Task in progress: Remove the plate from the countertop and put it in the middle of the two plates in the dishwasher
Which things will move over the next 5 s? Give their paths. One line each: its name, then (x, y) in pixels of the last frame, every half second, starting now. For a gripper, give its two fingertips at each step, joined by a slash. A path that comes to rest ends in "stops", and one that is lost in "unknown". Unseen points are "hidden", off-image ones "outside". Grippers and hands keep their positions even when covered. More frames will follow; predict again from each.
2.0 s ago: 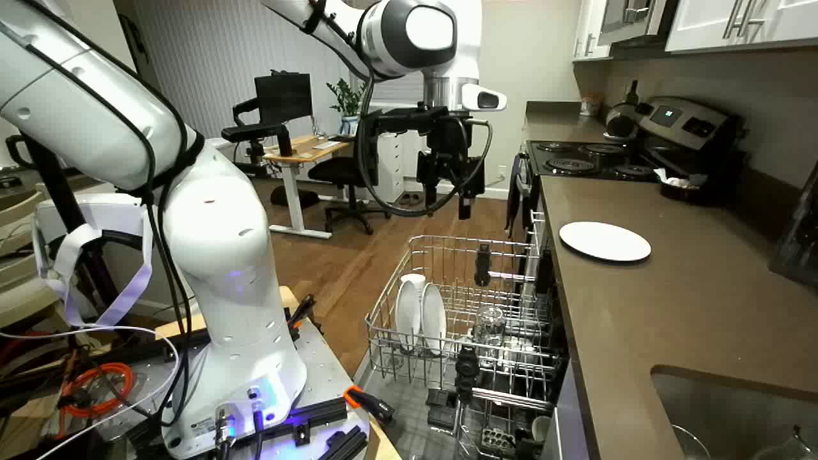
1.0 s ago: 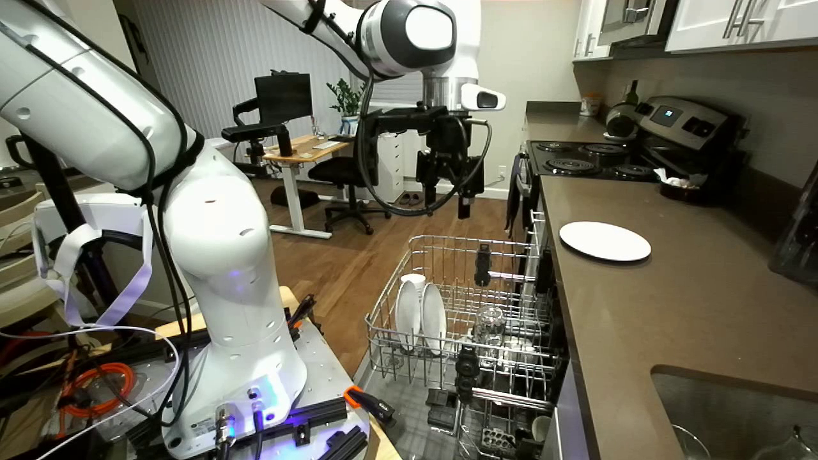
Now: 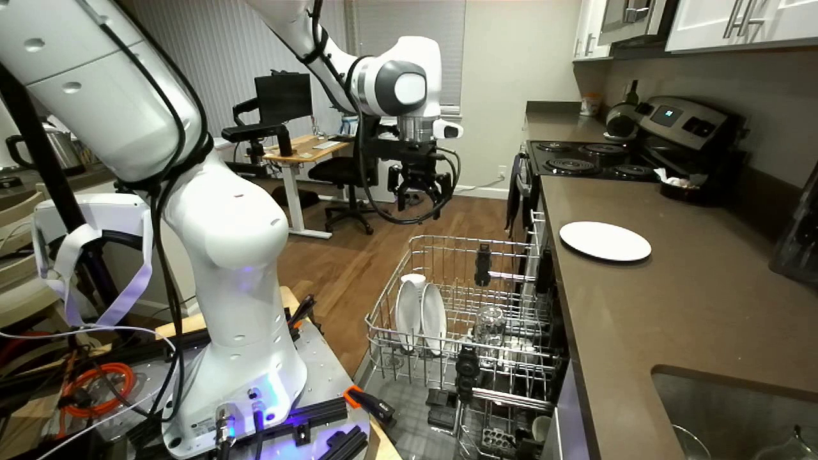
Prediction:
gripper: (435, 219)/(403, 211) (452, 212)/(418, 214) (482, 186)/(450, 199) (514, 191)/(485, 209) (536, 212)/(507, 228) (539, 222)/(509, 235) (565, 214)/(537, 231) (580, 216)/(552, 233) (580, 220)/(552, 236) (582, 225)/(552, 240) (578, 234)/(544, 242)

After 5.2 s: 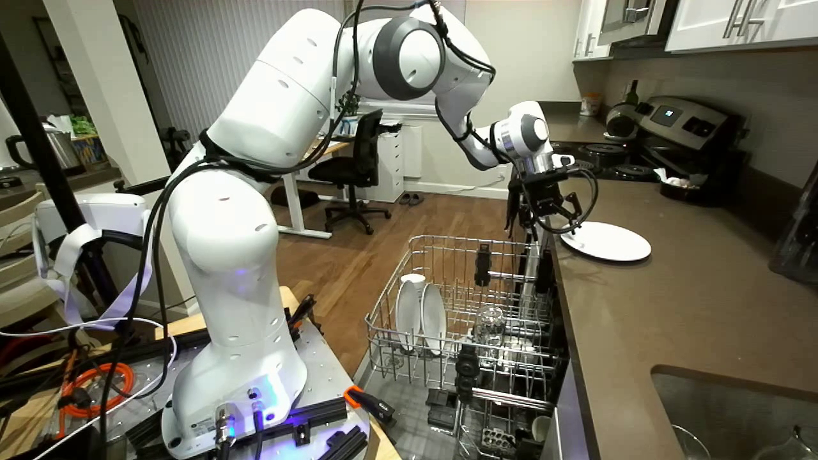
white plate: (605, 241) (605, 241) (603, 241) (602, 241) (601, 241) (599, 241) (593, 241) stops
gripper: (573, 235)/(539, 241) (564, 234)/(530, 237) (567, 234)/(533, 237) (567, 236)/(533, 238) (567, 237)/(533, 239) (562, 235)/(528, 237) (559, 234)/(525, 236) (556, 233)/(522, 235) (553, 233)/(520, 235) (558, 232)/(524, 235) (567, 220)/(535, 228)

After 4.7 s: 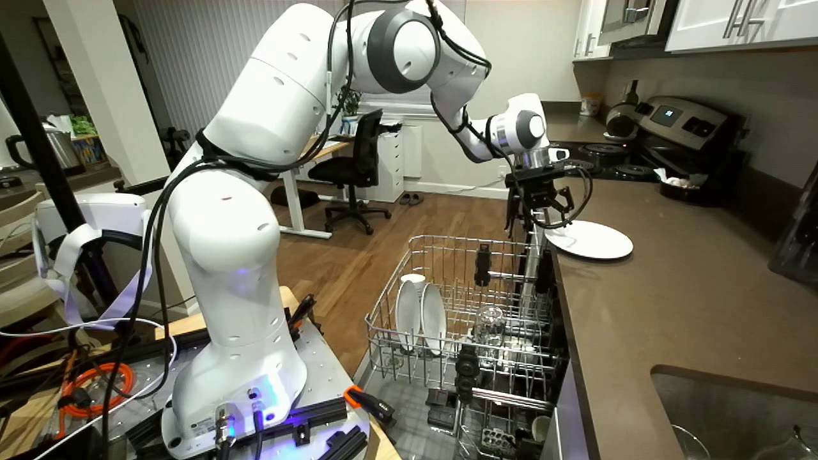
gripper: (564, 227)/(530, 232) (565, 217)/(533, 227) (565, 223)/(536, 234) (569, 227)/(540, 239) (571, 226)/(544, 238) (574, 222)/(544, 237) (572, 226)/(552, 237) (572, 226)/(549, 239) (562, 234)/(553, 238) (560, 233)/(554, 236) (561, 229)/(557, 232)

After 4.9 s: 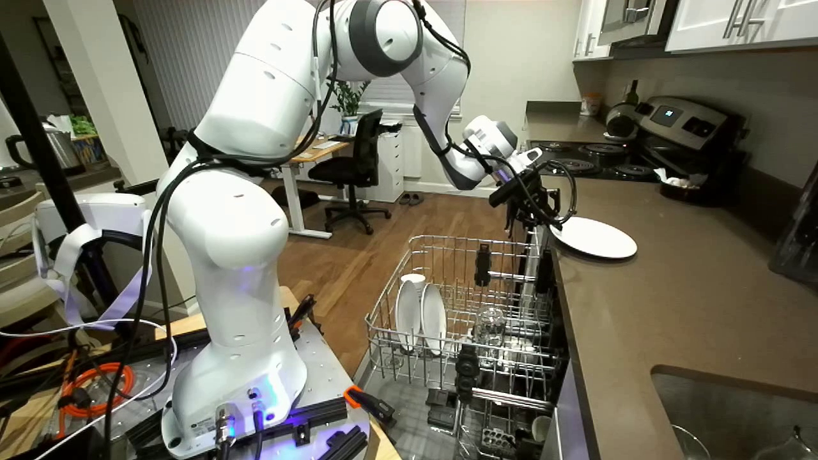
white plate: (593, 238) (594, 233) (590, 226) (573, 217) (551, 210) (530, 210) (507, 211) (489, 215) (472, 219) (462, 223) (457, 226)
gripper: (561, 229)/(556, 232) (563, 220)/(561, 221) (558, 213)/(556, 215) (540, 206)/(539, 208) (519, 200)/(518, 202) (498, 199)/(497, 200) (479, 196)/(478, 198) (464, 197)/(463, 198) (450, 196)/(448, 197) (439, 198)/(437, 199) (439, 201)/(438, 202)

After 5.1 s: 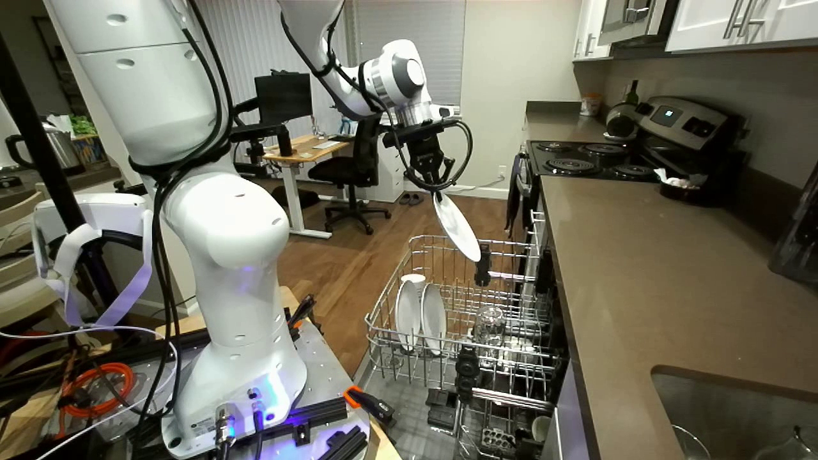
white plate: (456, 226) (451, 230) (435, 237) (417, 245) (409, 248) (408, 250) (408, 258) (409, 266) (410, 277) (410, 290) (414, 302)
gripper: (439, 201)/(437, 202) (437, 205)/(434, 206) (422, 210)/(420, 210) (407, 217)/(405, 217) (401, 219)/(399, 219) (401, 221)/(399, 220) (401, 229)/(399, 228) (401, 237)/(399, 237) (405, 248)/(403, 248) (407, 262)/(405, 262) (411, 271)/(410, 271)

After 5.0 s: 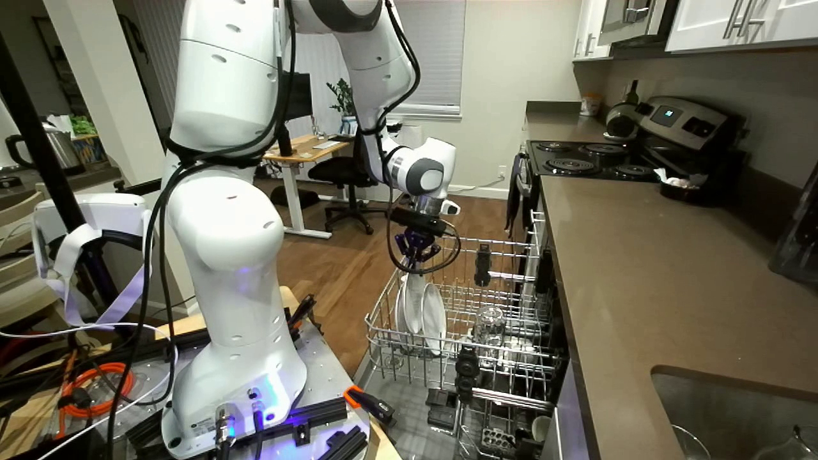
white plate: (414, 302) (418, 306) (419, 311) stops
gripper: (411, 271)/(410, 271) (417, 278)/(415, 277) (417, 281)/(416, 280) (416, 291)/(414, 291) (416, 294)/(414, 294) (416, 294)/(414, 293) (416, 293)/(414, 292) (416, 292)/(414, 292) (416, 293)/(414, 292) (417, 292)/(415, 291) (423, 291)/(406, 285)

